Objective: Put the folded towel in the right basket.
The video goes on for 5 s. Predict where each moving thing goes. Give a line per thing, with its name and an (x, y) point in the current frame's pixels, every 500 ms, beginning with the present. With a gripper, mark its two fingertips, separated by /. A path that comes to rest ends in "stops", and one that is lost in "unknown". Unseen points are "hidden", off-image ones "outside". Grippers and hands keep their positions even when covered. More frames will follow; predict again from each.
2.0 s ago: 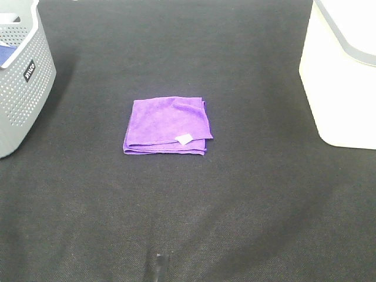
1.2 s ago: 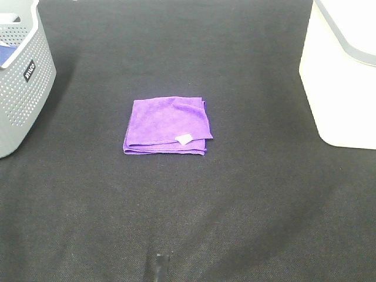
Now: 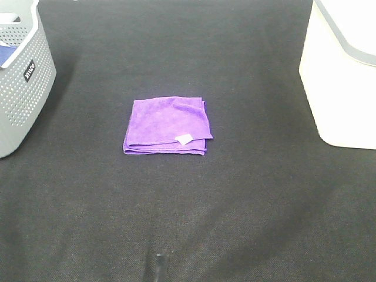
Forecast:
black robot gripper: outside outside outside outside outside (224, 21)/(274, 46) (195, 58)/(240, 75) (192, 94)/(231, 104) (195, 111)/(230, 123) (175, 116)/(209, 126) (172, 124)/(184, 125)

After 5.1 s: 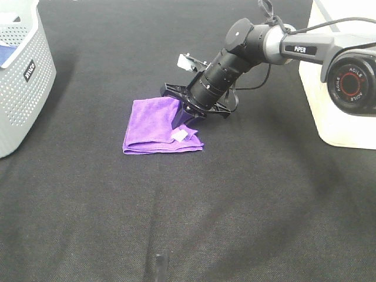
purple folded towel: (161, 126) (199, 76) (292, 4) hidden hidden hidden hidden hidden hidden hidden hidden
black robot gripper: (173, 127)/(177, 126) (187, 61)/(192, 61) outside outside outside outside outside outside outside outside outside

